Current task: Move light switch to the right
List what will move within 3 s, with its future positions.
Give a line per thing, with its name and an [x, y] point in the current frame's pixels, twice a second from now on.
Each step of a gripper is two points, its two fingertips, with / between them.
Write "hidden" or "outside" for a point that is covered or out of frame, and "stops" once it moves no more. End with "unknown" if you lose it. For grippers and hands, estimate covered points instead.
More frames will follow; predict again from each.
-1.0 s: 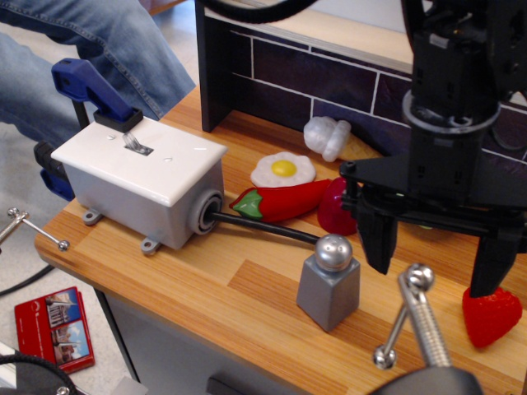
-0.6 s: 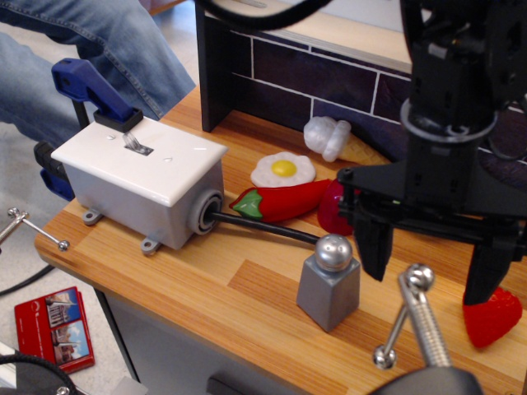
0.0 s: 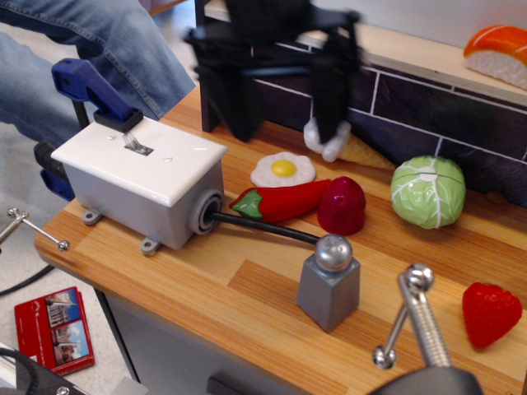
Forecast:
black robot gripper: [245, 140]/[327, 142] [163, 124]/[227, 128] [142, 124]/[197, 133] [122, 125]/[167, 138] [123, 134]/[164, 149] [125, 143]/[168, 158] [133, 149]/[178, 165]

